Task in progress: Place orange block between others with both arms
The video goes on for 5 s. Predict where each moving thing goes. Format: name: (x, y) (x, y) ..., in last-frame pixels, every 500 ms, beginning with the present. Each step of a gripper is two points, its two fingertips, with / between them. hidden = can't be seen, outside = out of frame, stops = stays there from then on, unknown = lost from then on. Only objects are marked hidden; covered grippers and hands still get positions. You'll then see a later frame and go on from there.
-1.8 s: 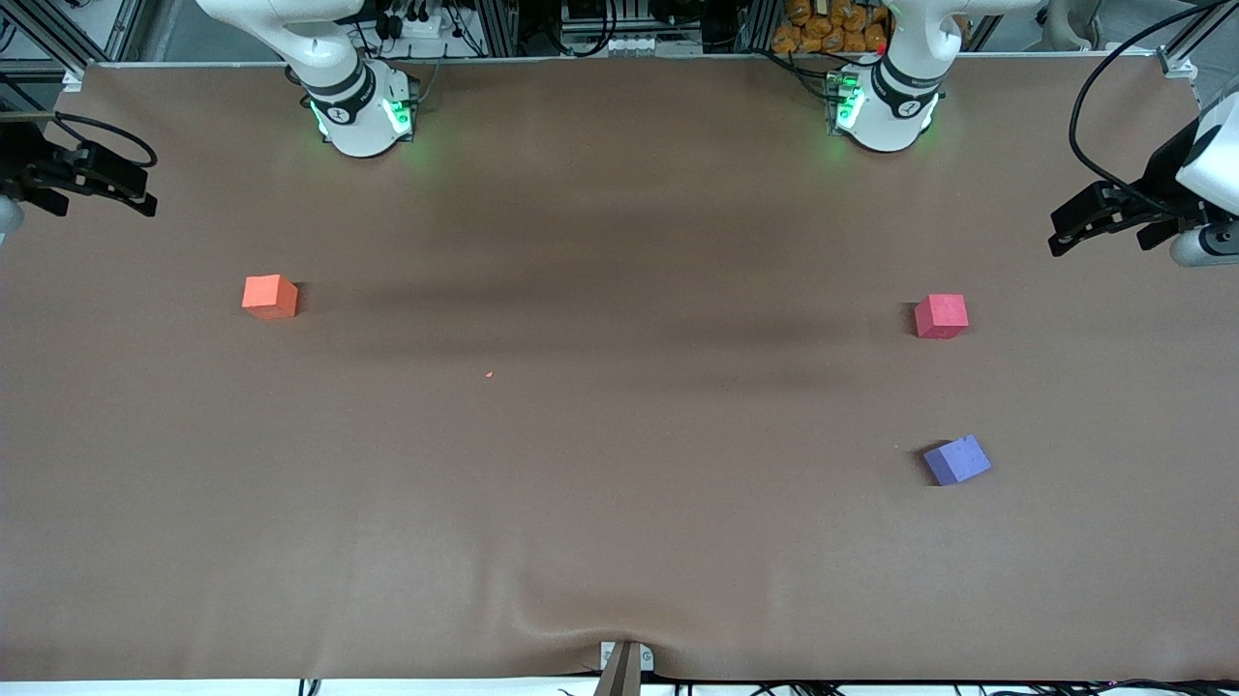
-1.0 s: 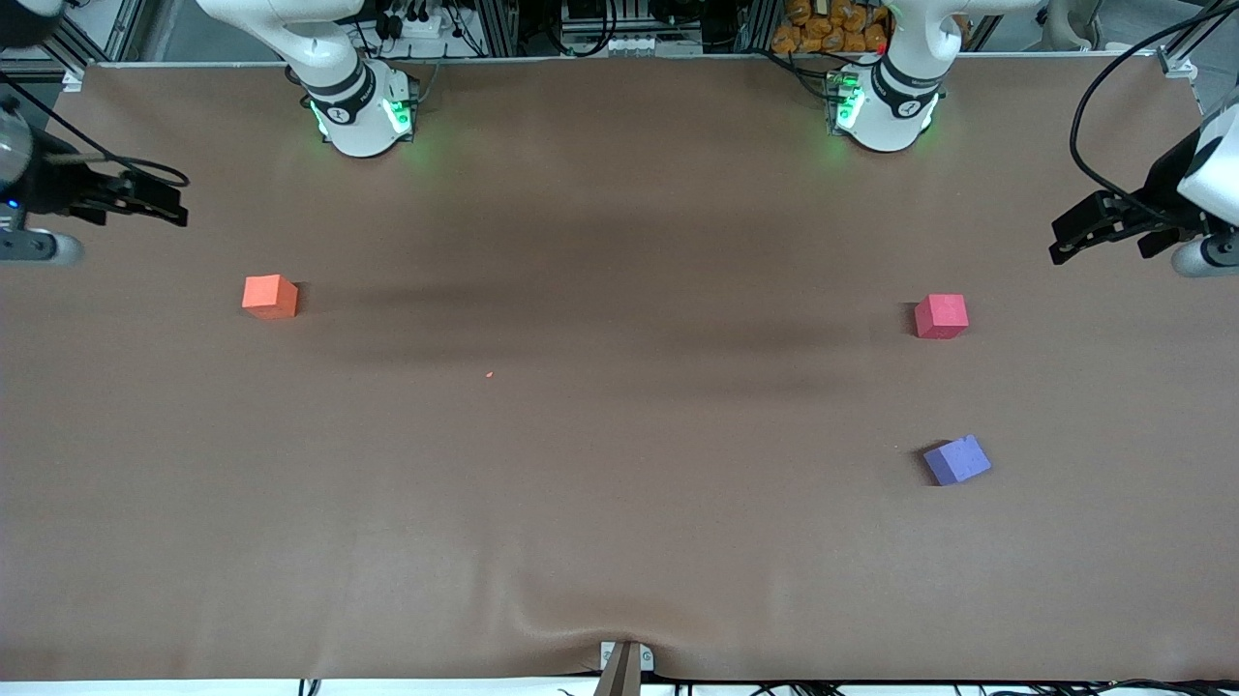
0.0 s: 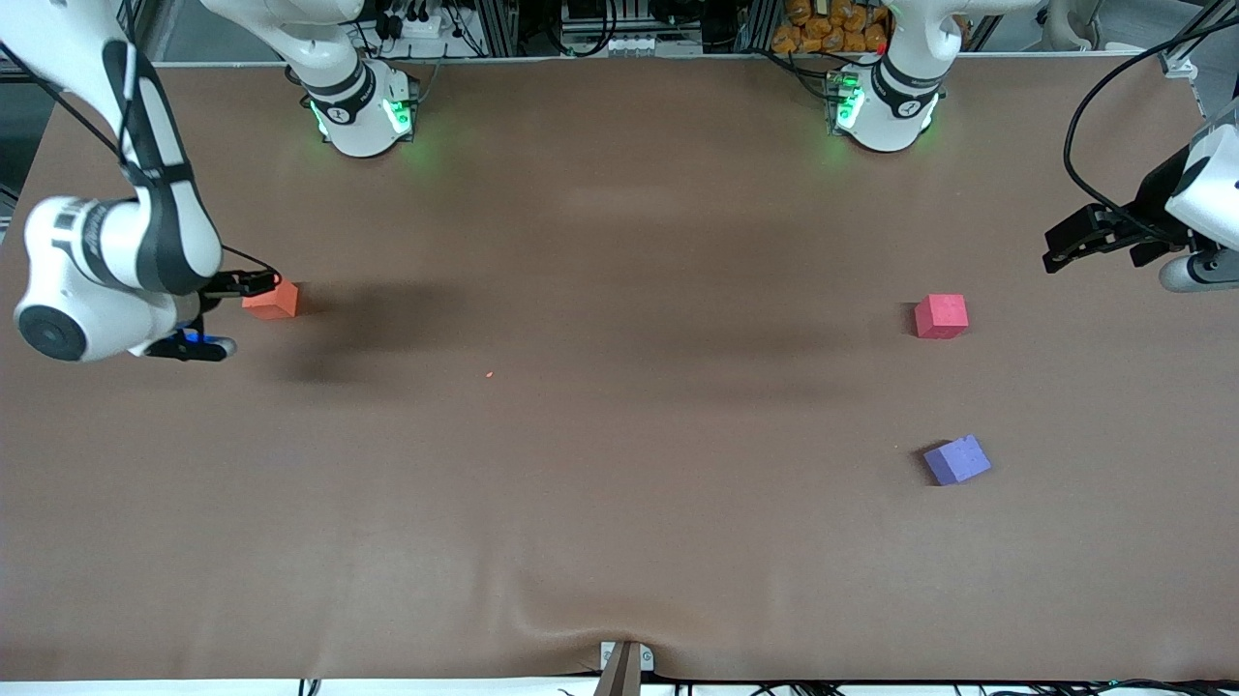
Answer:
orange block: (269, 296) (269, 296) (270, 295) (271, 294) (269, 300) (294, 314) (396, 338) (499, 362) (573, 385) (578, 394) (588, 395)
robot's left gripper: (1050, 267)/(1129, 260) (1048, 274)/(1127, 267) (1046, 281)/(1124, 274) (1047, 280)/(1125, 274) (1049, 280)/(1128, 274) (1050, 280)/(1130, 273) (1050, 280)/(1130, 274) (1049, 280)/(1129, 274) (1049, 281)/(1129, 274) (1047, 282)/(1127, 275) (1033, 286)/(1112, 281)
robot's right gripper: (217, 271)/(270, 274) (232, 280)/(281, 282) (241, 295)/(288, 294) (242, 298)/(288, 296) (252, 296)/(288, 294) (254, 324)/(283, 319) (339, 382)/(369, 366) (503, 397)/(525, 369) (580, 396)/(592, 367) (578, 401)/(586, 372) (572, 411)/(583, 368)

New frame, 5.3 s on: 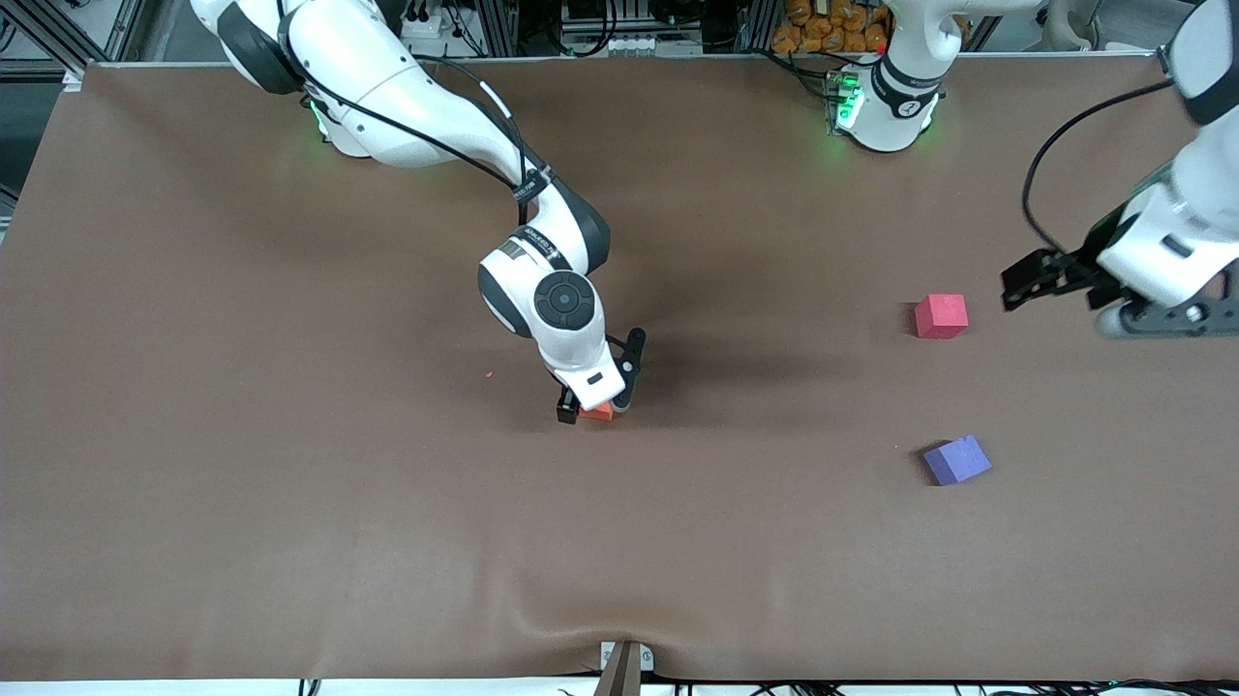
orange block: (596, 396) (596, 396) (596, 396) (596, 396) (596, 396) (596, 396) (596, 396) (596, 396) (597, 396) (630, 404) (712, 421)
robot's left gripper: (1007, 305)/(1085, 303) (891, 343)/(962, 342) (767, 343)/(833, 341) (625, 362)/(684, 363) (595, 373)/(650, 377) (577, 379)/(630, 386) (573, 383)/(625, 391) (573, 388)/(624, 395) (572, 389)/(621, 396) (593, 405)/(623, 408) (694, 450)/(728, 445)
robot's right gripper: (574, 412)/(587, 364) (544, 441)/(564, 391) (369, 466)/(413, 415) (201, 393)/(257, 349) (163, 297)/(229, 265) (90, 239)/(161, 218) (44, 218)/(123, 205) (12, 183)/(94, 186) (17, 202)/(91, 201) (4, 195)/(83, 198) (8, 190)/(88, 194)

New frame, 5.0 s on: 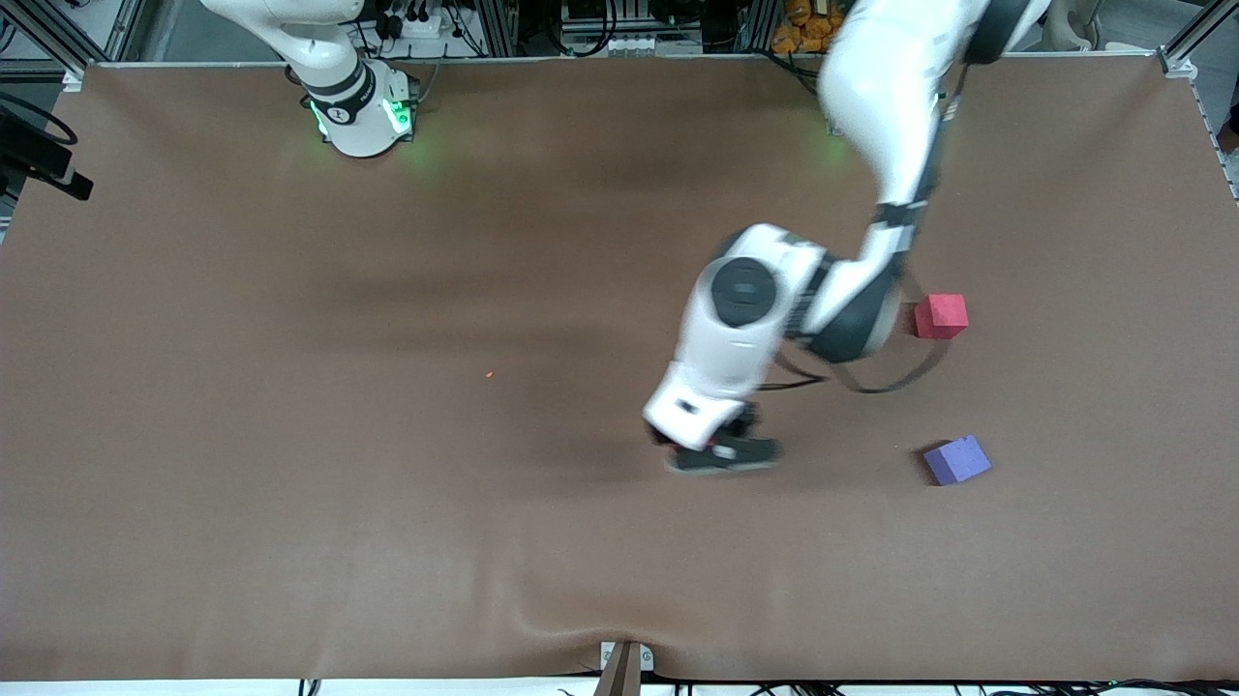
orange block: (701, 421) (850, 420) (964, 416) (995, 417) (969, 408) (950, 398) (956, 395) (952, 392) stops
robot's left gripper: (680, 448)/(714, 444) (843, 444)/(877, 433) (950, 419)/(983, 411) (996, 424)/(1029, 420) (954, 409)/(983, 406) (936, 400)/(965, 399) (950, 394)/(980, 395) (940, 393)/(970, 395) stops

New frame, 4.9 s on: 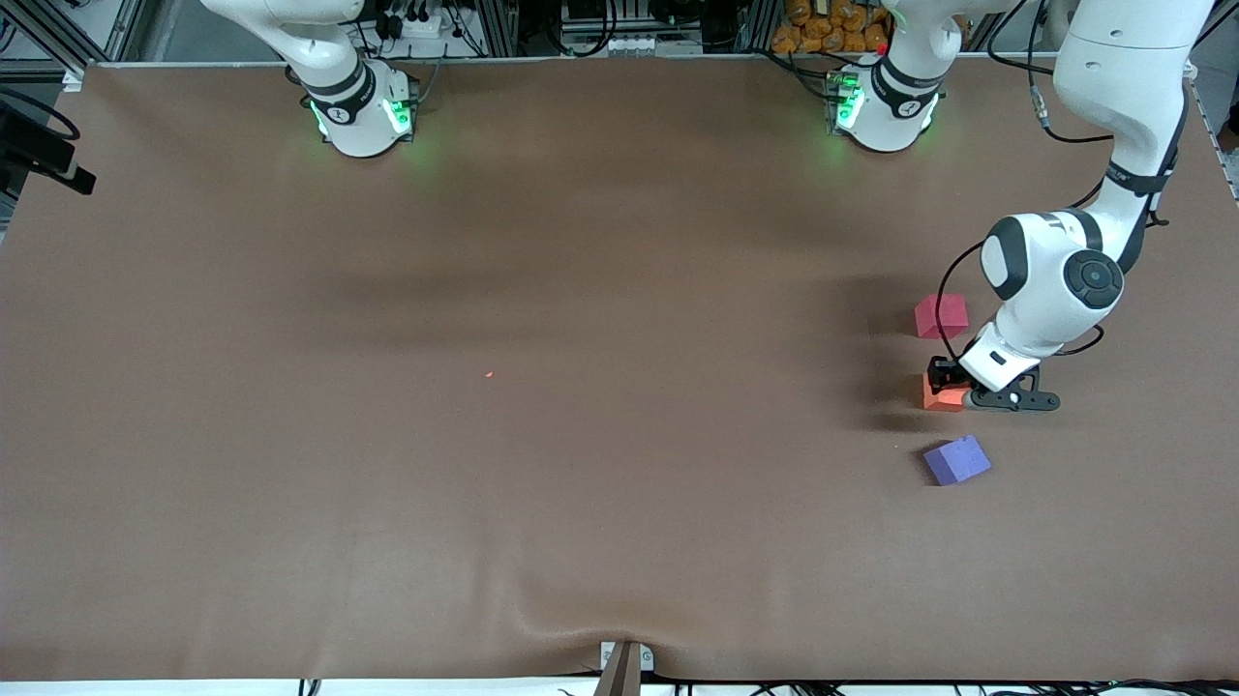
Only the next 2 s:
robot's left gripper: (936, 391)/(964, 392) (934, 394)/(987, 396) (992, 391)/(1051, 382) (1050, 330)/(1125, 323) (1053, 235)/(1131, 228)

